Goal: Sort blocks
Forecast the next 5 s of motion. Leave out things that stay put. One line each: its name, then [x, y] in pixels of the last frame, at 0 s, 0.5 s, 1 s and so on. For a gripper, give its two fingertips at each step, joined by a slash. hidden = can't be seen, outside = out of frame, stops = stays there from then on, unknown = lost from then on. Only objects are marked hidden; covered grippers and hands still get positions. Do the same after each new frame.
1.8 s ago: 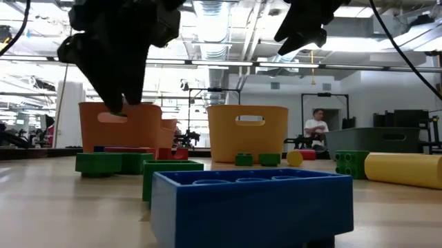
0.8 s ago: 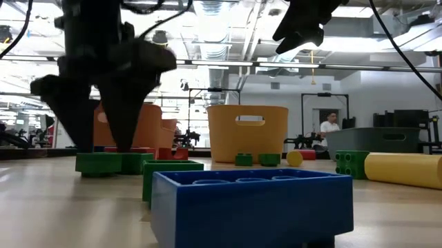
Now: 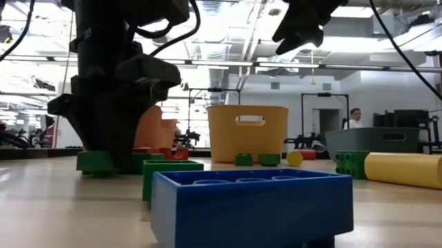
small green brick: [99, 163] [141, 70] [154, 42] hidden hidden hidden hidden hidden hidden hidden [311, 23]
robot's left gripper: [106, 169]/[120, 167] [148, 80]/[159, 72] [156, 47]/[165, 39] outside outside outside outside outside outside [194, 20]/outside [192, 26]/[203, 3]
robot's right gripper: [274, 42]/[278, 54] [273, 43]/[278, 55] [269, 37]/[273, 50] outside outside outside outside outside outside outside/[272, 4] [303, 29]/[306, 33]

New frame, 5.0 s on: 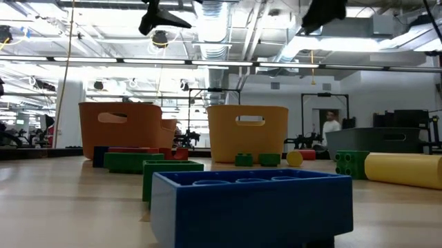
small green brick: [311, 23] [360, 67] [360, 107] hidden hidden hidden hidden hidden hidden hidden hidden
robot's left gripper: [192, 26]/[203, 3] [191, 25]/[202, 2] [192, 25]/[202, 2] [192, 23]/outside [193, 19]/outside [191, 23]/outside [192, 22]/outside [188, 26]/[197, 0] [186, 29]/[195, 3] [186, 26]/outside [178, 19]/outside
robot's right gripper: [303, 29]/[306, 33] [352, 77]/[361, 79] [356, 116]/[365, 116] [349, 138]/[358, 137] [344, 138]/[359, 138] [343, 103]/[352, 106] [293, 104]/[299, 106] [294, 129]/[297, 129] [302, 137]/[306, 136] [302, 141]/[305, 139] [308, 149]/[310, 146]

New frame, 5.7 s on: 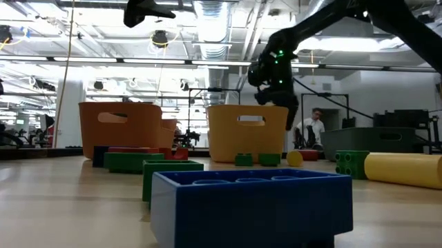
red cylinder block: [307, 155] [309, 156] [311, 156] [314, 157] [302, 101] [283, 48] hidden hidden hidden hidden [135, 56]
robot's left gripper: [176, 16]/outside [175, 15]/outside [169, 12]/outside [168, 11]/outside [166, 15]/outside [171, 22]/outside outside outside outside outside [143, 58]/[149, 52]
robot's right gripper: [291, 129]/[294, 129] [299, 142]/[303, 142] [311, 154]/[314, 153] [317, 156]/[318, 156] [305, 110]/[307, 111] [287, 49]/[289, 55] outside outside outside outside outside/[230, 6]

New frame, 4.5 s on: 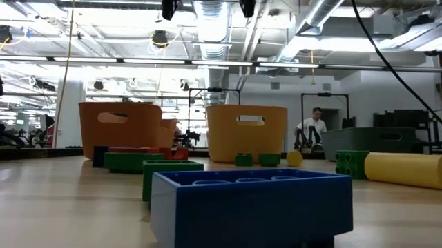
red cylinder block: hidden [135, 56] [116, 75] [112, 103] hidden hidden hidden hidden hidden hidden hidden
robot's left gripper: outside [143, 58]/[149, 52] [101, 86]/[109, 83] [94, 106]/[101, 104] [96, 123]/[106, 121] [103, 117]/[115, 113] [137, 65]/[145, 60] [133, 43]/[141, 29] [137, 28]/[140, 5] [165, 16]/outside outside
robot's right gripper: outside outside/[230, 6] outside outside outside outside/[227, 1] outside/[233, 4] outside/[247, 7] outside/[279, 7] [287, 24]/[288, 38] [285, 11]/[289, 30]

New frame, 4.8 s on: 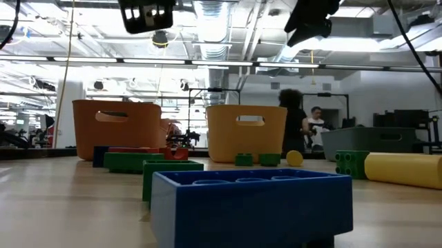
long blue brick: [252, 210] [252, 210] [252, 210] [252, 210] [252, 210] [253, 210] [253, 210] [236, 199] [247, 170] [245, 102] [240, 102]
robot's left gripper: [167, 5]/outside outside outside outside outside outside outside outside outside outside [165, 1]/outside
robot's right gripper: [286, 31]/[290, 45] outside outside outside outside/[229, 56] [312, 118]/[236, 132] [335, 211]/[260, 185] [275, 187]/[258, 184] [275, 170]/[265, 169] [270, 98]/[265, 101] [241, 88]/[244, 90]

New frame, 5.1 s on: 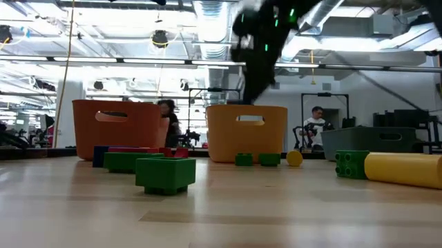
long green brick: [134, 163] [134, 163] [134, 163] [134, 163] [134, 163] [145, 148] [164, 123] [182, 98] [225, 51] [256, 9] hidden
robot's left gripper: [167, 3]/outside [165, 5]/outside [138, 41]/[138, 28] [125, 102]/[119, 93] [159, 123]/[138, 116] [154, 160]/[131, 164] [146, 162]/[134, 164] [172, 128]/[167, 126] [234, 46]/[237, 37] [261, 3]/outside outside
robot's right gripper: [244, 102]/[247, 104] [256, 122]/[262, 125] [243, 48]/[247, 57] [233, 20]/[237, 34] [237, 13]/[241, 30] [242, 7]/[245, 26] [243, 10]/[247, 26] outside/[275, 3] outside outside outside

